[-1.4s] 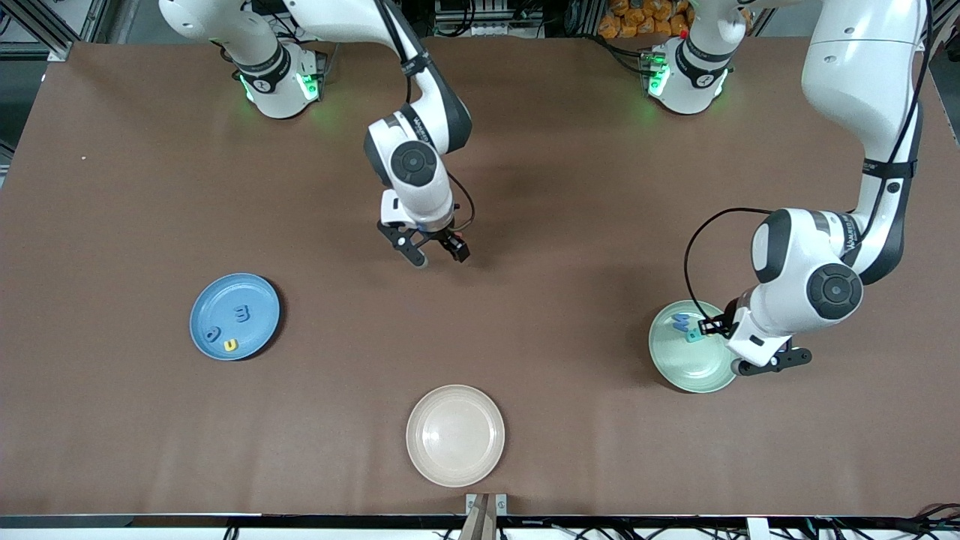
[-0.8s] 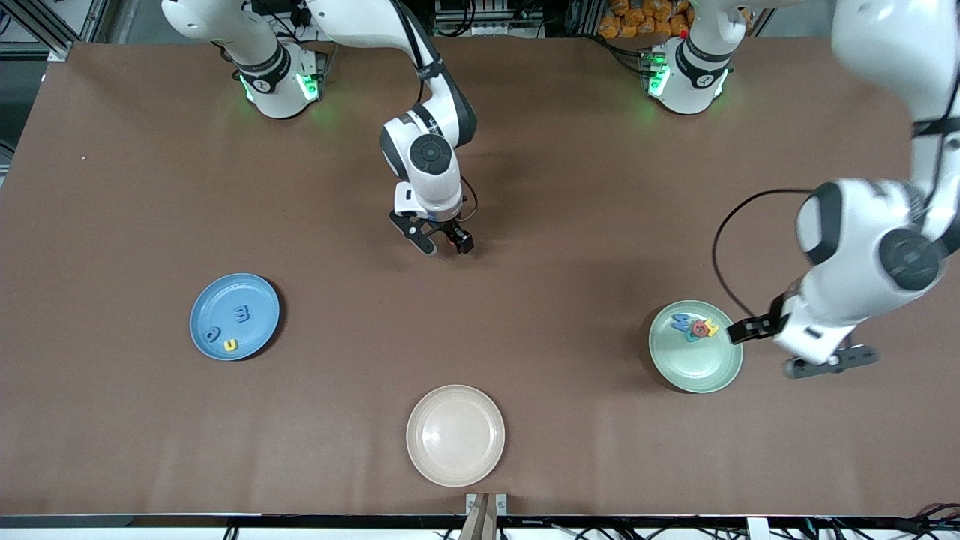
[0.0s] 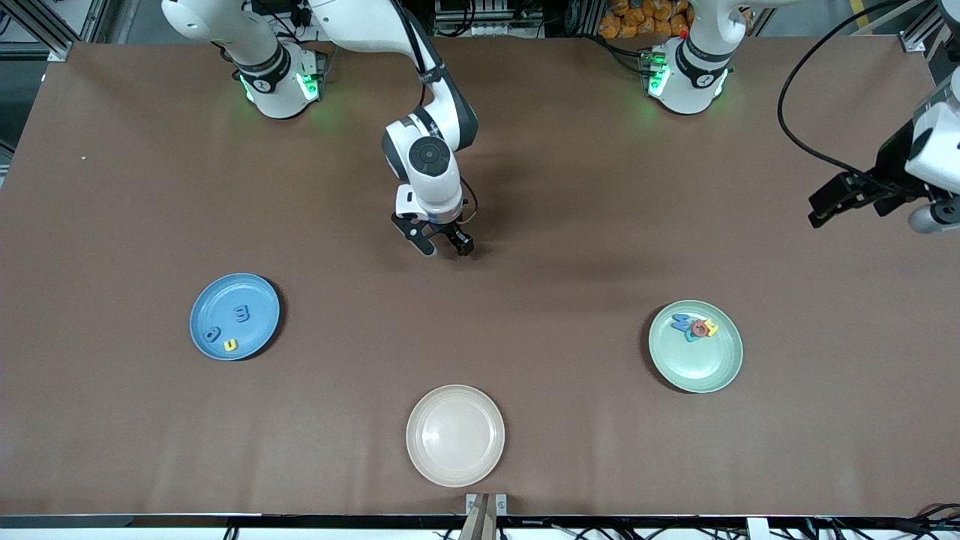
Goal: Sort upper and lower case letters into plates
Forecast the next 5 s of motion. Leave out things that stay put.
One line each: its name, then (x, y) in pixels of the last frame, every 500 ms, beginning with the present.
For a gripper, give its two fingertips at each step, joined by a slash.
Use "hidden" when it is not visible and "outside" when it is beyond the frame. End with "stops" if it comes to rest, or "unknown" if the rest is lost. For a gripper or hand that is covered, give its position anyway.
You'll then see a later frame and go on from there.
small red letter: hidden hidden (437, 252) (352, 283) (259, 305) (263, 309) stops
robot's left gripper: (814, 225)/(874, 213) (785, 201)/(846, 195) (765, 193)/(827, 190) (760, 195)/(821, 194) (764, 194)/(827, 193) (748, 179)/(811, 180) (751, 175)/(814, 175) (756, 172)/(818, 172) (765, 174)/(828, 172) (801, 199)/(861, 193) (807, 205)/(868, 199)
robot's right gripper: (439, 229)/(462, 251) (457, 236)/(466, 243) (445, 245)/(453, 251) (353, 276)/(363, 282) (239, 305)/(250, 309) (225, 303)/(248, 310) (175, 299)/(214, 306) (164, 294)/(200, 300) (178, 291)/(218, 297) (185, 281)/(225, 284) (190, 256)/(234, 255)

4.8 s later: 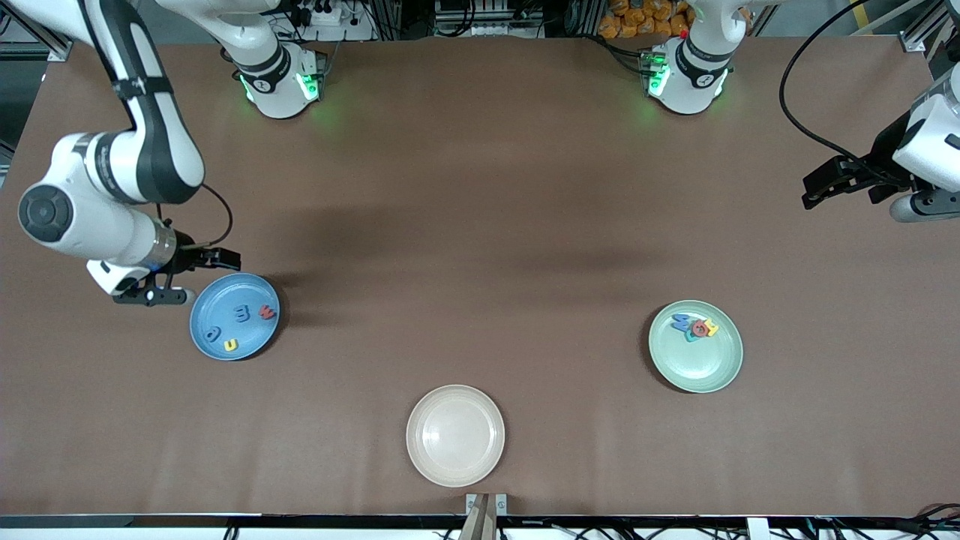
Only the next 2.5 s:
robot's left gripper: (807, 205)/(867, 199) (805, 205)/(866, 200) (804, 205)/(865, 199) (805, 204)/(866, 199) (811, 204)/(873, 198) (819, 192)/(883, 186)
robot's right gripper: (196, 265)/(237, 265) (164, 244)/(212, 243) (87, 204)/(146, 201) (50, 185)/(116, 182) stops

